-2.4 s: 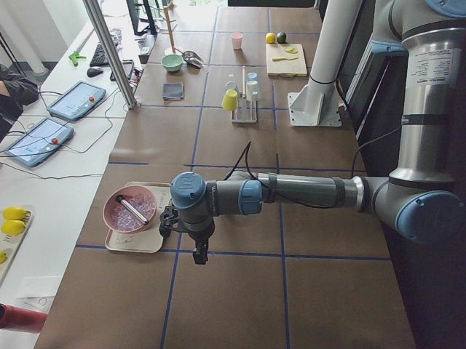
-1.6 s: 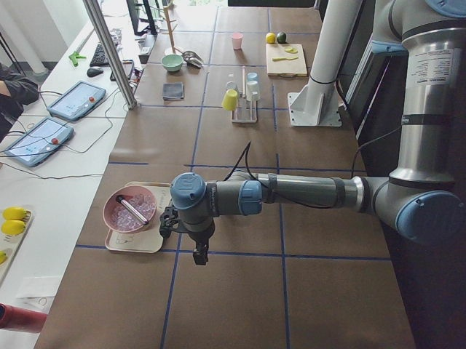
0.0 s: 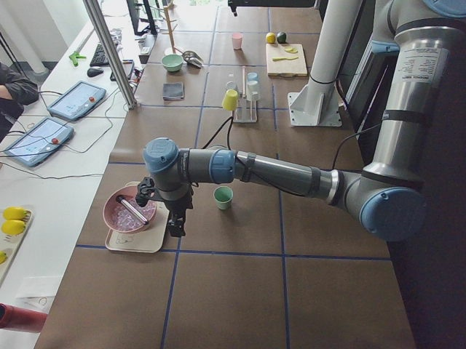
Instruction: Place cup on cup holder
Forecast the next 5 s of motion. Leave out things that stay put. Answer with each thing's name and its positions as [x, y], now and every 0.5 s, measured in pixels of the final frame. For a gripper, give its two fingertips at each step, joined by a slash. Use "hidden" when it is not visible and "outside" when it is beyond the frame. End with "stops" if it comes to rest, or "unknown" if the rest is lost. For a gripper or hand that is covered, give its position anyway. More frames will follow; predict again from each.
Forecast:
robot's left gripper: [183, 235]/[191, 211] [187, 205]/[199, 187] [190, 188]/[204, 173] [196, 188]/[208, 173] [209, 191]/[219, 176] [213, 191]/[223, 177] [209, 196]/[221, 182] [210, 201]/[222, 187] [216, 204]/[226, 190] [223, 208]/[232, 193] [227, 210]/[235, 195]
robot's right gripper: [237, 17]/[236, 10] [231, 29]/[228, 20] [238, 43]/[232, 35] [239, 46]/[230, 39] [241, 46]/[230, 42] [242, 44]/[231, 41] [243, 45]/[232, 41] [244, 45]/[233, 41] [245, 43]/[233, 40] stops

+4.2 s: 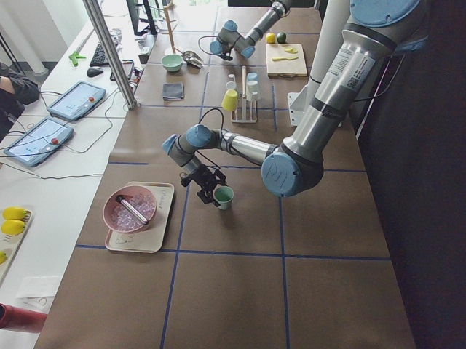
green cup: [224, 198] [225, 195] [227, 193] [227, 185] [218, 156] [209, 134] [200, 119] [205, 98] [210, 77] [220, 62] [236, 64]
pink cup: hidden hidden hidden [231, 40] [223, 45] [219, 48] hidden hidden hidden hidden [230, 67]
robot's left gripper: [220, 206]/[229, 191] [225, 209]/[234, 194] [228, 209]/[235, 196] [228, 198]/[234, 187] [217, 170]/[225, 160] [202, 142]/[212, 133] [192, 127]/[204, 121] [187, 101]/[200, 96] [199, 78]/[212, 74] [211, 66]/[224, 63] [229, 68]/[241, 65]
robot's right gripper: [245, 42]/[233, 39] [245, 41]/[234, 38] [243, 40]/[234, 37] [238, 39]/[230, 36] [232, 46]/[224, 43] [222, 55]/[214, 53] [215, 64]/[206, 63] [217, 68]/[207, 67] [222, 67]/[211, 66] [229, 67]/[218, 65] [236, 70]/[224, 69]

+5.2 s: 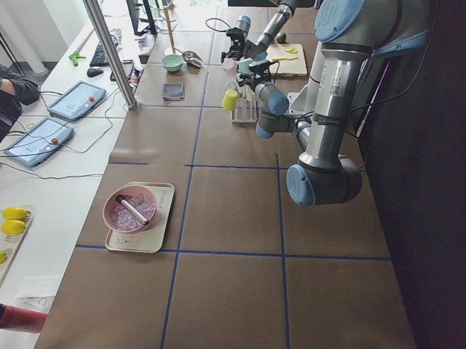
green cup: [245, 68] [247, 73] [250, 78] [250, 81] [251, 89] [252, 96] [253, 98] hidden hidden hidden hidden
pink cup: [230, 67] [230, 67] [229, 67] [231, 77] [230, 78] [229, 79] [229, 79] hidden hidden hidden hidden
robot's left gripper: [239, 72]/[251, 68] [245, 78]/[256, 74] [244, 83]/[255, 78] [243, 86]/[255, 81] [244, 88]/[255, 83] [243, 89]/[259, 83] [243, 81]/[260, 75] [234, 71]/[251, 66] [222, 77]/[238, 71] [203, 97]/[218, 90] [190, 124]/[203, 112]
robot's right gripper: [237, 71]/[225, 70] [236, 71]/[225, 70] [236, 71]/[225, 70] [238, 70]/[223, 69] [237, 66]/[221, 66] [224, 54]/[212, 54] [214, 30]/[209, 28] [217, 14]/[220, 9] [229, 5]/outside [236, 4]/outside [236, 4]/outside

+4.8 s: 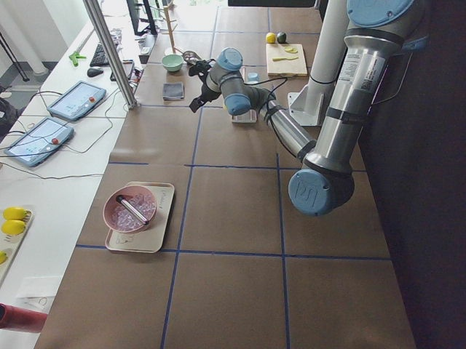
robot's left gripper: [193, 113]/[208, 103] [193, 135]/[203, 121] [208, 166]/[214, 150] [214, 193]/[217, 173] [206, 230]/[208, 207] [207, 246]/[207, 220] [210, 253]/[210, 226] [215, 250]/[218, 223] [219, 257]/[223, 229] [221, 261]/[225, 233] [221, 261]/[225, 234]

